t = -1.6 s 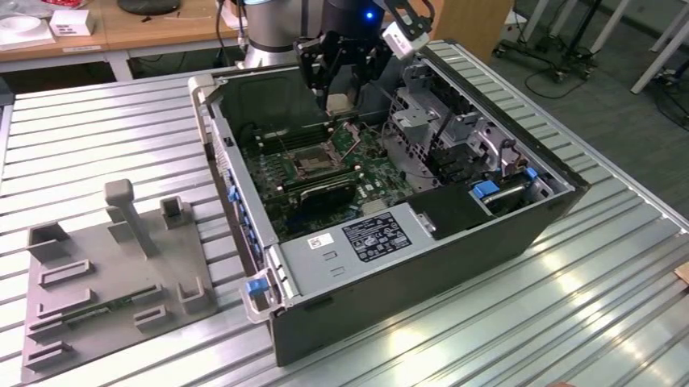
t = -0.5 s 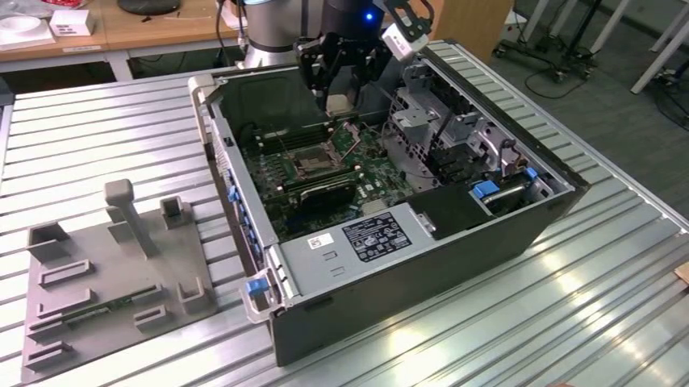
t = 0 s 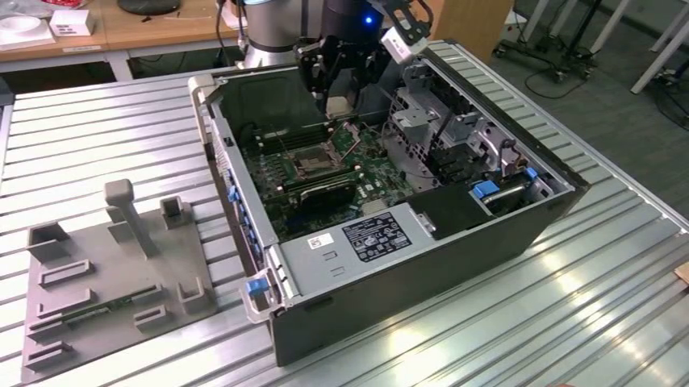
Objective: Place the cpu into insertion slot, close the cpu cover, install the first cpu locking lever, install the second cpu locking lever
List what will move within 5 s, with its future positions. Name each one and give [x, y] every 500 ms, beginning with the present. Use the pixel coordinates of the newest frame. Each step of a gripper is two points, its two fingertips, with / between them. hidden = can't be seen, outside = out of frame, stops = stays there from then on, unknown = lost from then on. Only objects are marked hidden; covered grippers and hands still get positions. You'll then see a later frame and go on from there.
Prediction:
silver square CPU: [338, 106] [337, 109] [337, 111] [336, 114] [335, 117] [334, 122] stops
gripper: [350, 111]/[323, 116] [349, 114]/[323, 119] [348, 115]/[323, 121] [347, 118]/[321, 123] [346, 121]/[320, 127] [345, 125]/[320, 131] stops

